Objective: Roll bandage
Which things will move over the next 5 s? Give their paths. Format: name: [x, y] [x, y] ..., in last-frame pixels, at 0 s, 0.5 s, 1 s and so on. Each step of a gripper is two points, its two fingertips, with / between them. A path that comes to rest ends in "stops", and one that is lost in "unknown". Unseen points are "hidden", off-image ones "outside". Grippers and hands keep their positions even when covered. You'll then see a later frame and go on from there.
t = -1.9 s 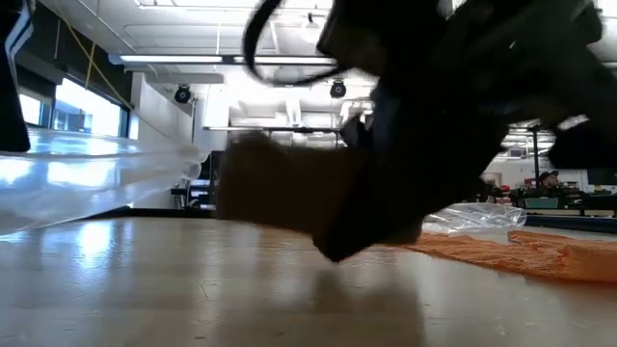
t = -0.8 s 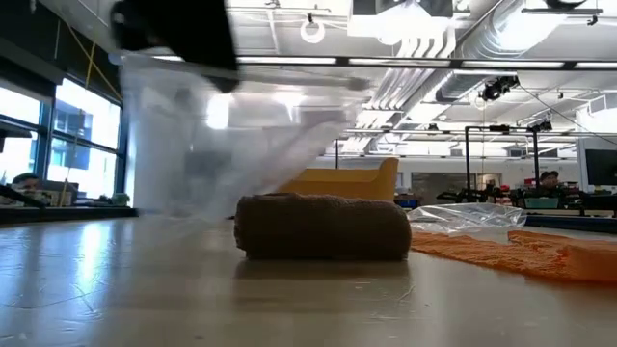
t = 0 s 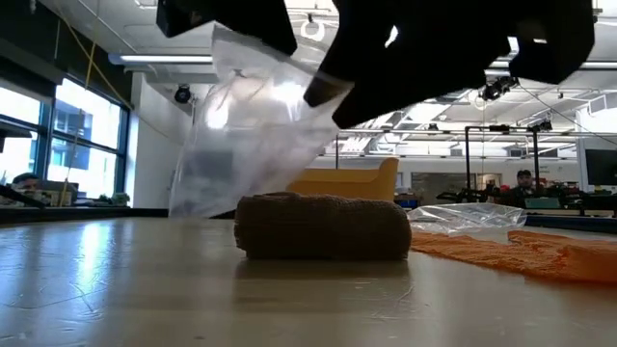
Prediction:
brown bandage roll: [322, 227] [322, 227] [322, 227] [322, 227] [320, 227] hidden hidden [344, 69] [331, 45] [309, 62] [287, 79]
clear zip bag: [253, 127] [271, 110] [265, 126] [229, 139] [185, 140] [218, 134] [263, 123] [255, 93] [209, 42] [231, 63] [254, 83]
robot's left gripper: [289, 50]/[289, 50] [272, 36]/[272, 36] [257, 47]/[257, 47] [209, 68]/[209, 68] [170, 67]/[170, 67] [173, 67]/[173, 67] [247, 45]/[247, 45] [270, 30]/[270, 30] [306, 28]/[306, 28] [310, 1]/[310, 1] [268, 32]/[268, 32]
robot's right gripper: [332, 124]/[307, 105] [316, 98]/[296, 88] [303, 101]/[291, 95] outside [367, 212]/[349, 206] [347, 155]/[343, 156] outside [370, 92]/[369, 93] [328, 51]/[329, 57] [301, 31]/[306, 51] [297, 12]/[308, 51]

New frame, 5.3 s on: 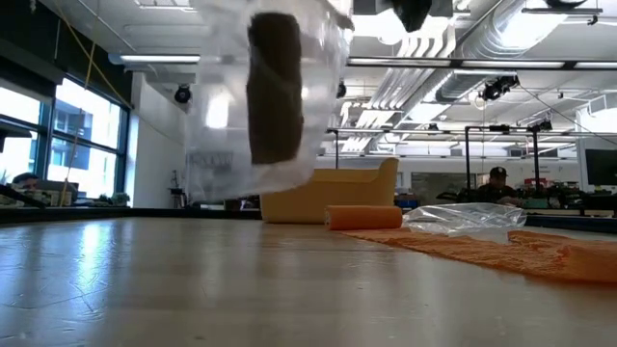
brown bandage roll: [275, 89] [248, 84] [228, 83] [223, 90] [302, 150] [310, 145] [274, 141] [233, 142] [191, 143] [183, 146] [187, 150]
clear zip bag: [266, 94] [253, 87] [242, 81] [241, 81] [300, 117] [304, 111] [278, 111] [248, 114] [218, 117] [211, 117] [212, 117]
robot's left gripper: outside outside outside outside [208, 30]/[214, 22] outside outside outside outside outside outside
robot's right gripper: outside outside/[382, 6] [335, 24]/[337, 34] outside [335, 20]/[335, 20] [330, 5]/[330, 5] outside outside [391, 5]/[376, 27] [346, 4]/[346, 11] [329, 10]/[330, 13]

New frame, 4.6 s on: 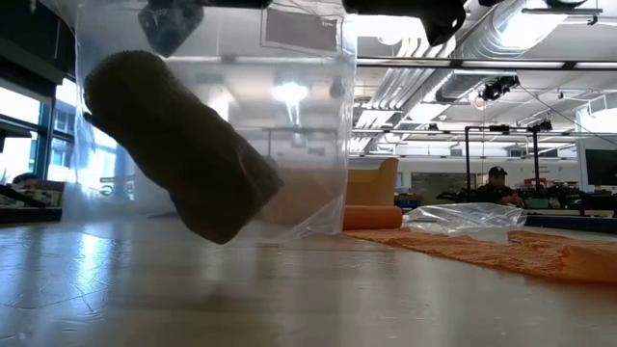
brown bandage roll: [183, 147] [188, 150] [189, 153] [195, 162] [201, 170] [209, 177] [226, 177] [224, 179] [242, 176] [265, 173] [279, 174]
clear zip bag: [211, 117] [212, 118] [214, 120] [221, 125] [228, 131] [237, 134] [252, 132] [252, 132] [264, 130] [281, 128] [290, 128]
robot's left gripper: outside outside outside outside [289, 0]/[289, 0] [289, 0]/[289, 0] [300, 8]/[300, 8] [298, 11]/[298, 11] [299, 9]/[299, 9] [297, 10]/[297, 8] outside
robot's right gripper: outside/[343, 2] [328, 8]/[328, 12] outside outside/[322, 3] outside outside/[347, 7] outside outside [358, 2]/[352, 21] outside outside

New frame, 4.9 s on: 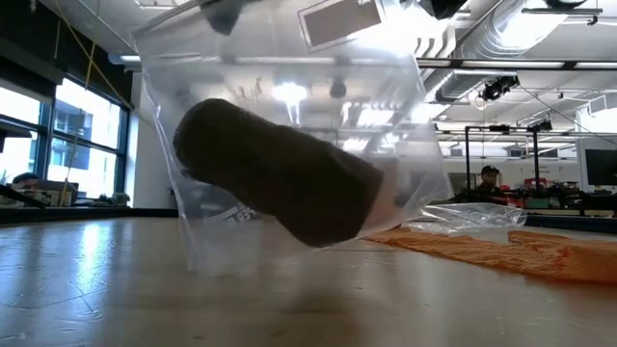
brown bandage roll: [280, 173] [278, 174] [280, 170] [201, 174] [172, 176] [177, 174] [186, 170] [196, 162] [148, 179] [144, 177] [151, 172]
clear zip bag: [290, 128] [288, 129] [287, 127] [221, 126] [198, 127] [203, 126] [212, 124] [217, 119] [167, 125] [167, 126] [175, 122]

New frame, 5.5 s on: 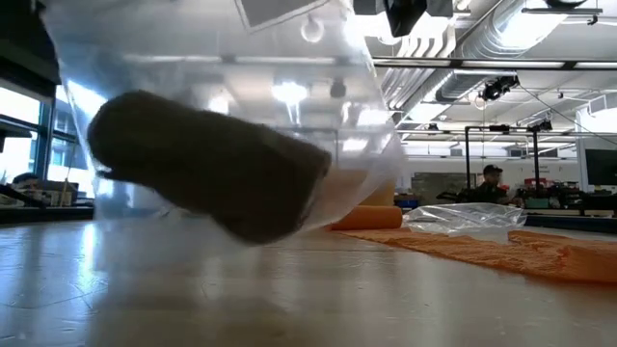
brown bandage roll: [210, 166] [225, 166] [224, 170] [290, 153] [352, 107] [300, 188] [270, 217] [286, 221] [249, 222] [257, 206] [302, 196]
clear zip bag: [224, 120] [228, 120] [228, 121] [271, 110] [322, 79] [275, 165] [244, 203] [258, 215] [250, 218] [270, 185] [298, 160]
robot's left gripper: outside outside outside outside outside [127, 54]/[107, 36] [103, 175]/[116, 167] [139, 256]/[155, 242] [154, 254]/[154, 255] [213, 81]/[213, 81] [233, 62]/[233, 62]
robot's right gripper: outside outside outside outside outside outside outside [319, 41]/[319, 41] [334, 44]/[334, 45] [349, 62]/[348, 69] [312, 19]/[308, 38]

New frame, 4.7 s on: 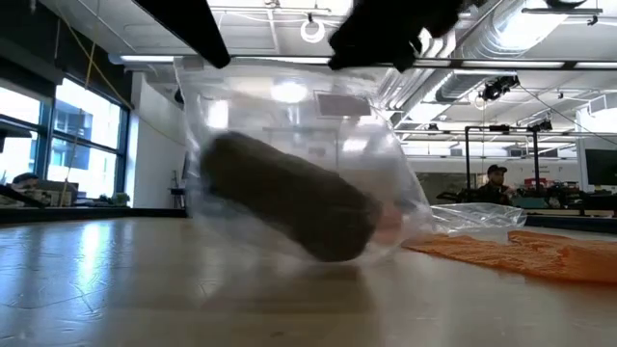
brown bandage roll: [290, 196] [301, 190] [301, 162] [314, 140] [316, 172] hidden hidden hidden hidden hidden hidden
clear zip bag: [299, 162] [302, 153] [312, 130] [317, 122] [311, 160] [303, 165] [294, 170] [291, 172] hidden hidden hidden
robot's left gripper: [229, 64]/[229, 64] [242, 55]/[242, 55] [207, 37]/[210, 37] [181, 53]/[190, 54] [180, 102]/[186, 102] [187, 111]/[192, 110] [195, 103]/[200, 100] [291, 148]/[297, 143] [328, 222]/[334, 220] [321, 224]/[335, 219] [333, 210]/[348, 202]
robot's right gripper: [335, 46]/[333, 64] [311, 53]/[304, 66] [306, 63]/[306, 63] [331, 94]/[331, 94] [292, 134]/[292, 135] [250, 87]/[258, 103] [321, 22]/[323, 37] [436, 167]/[429, 171] [407, 204]/[409, 208] [395, 215]/[395, 222] [393, 219]/[392, 224]

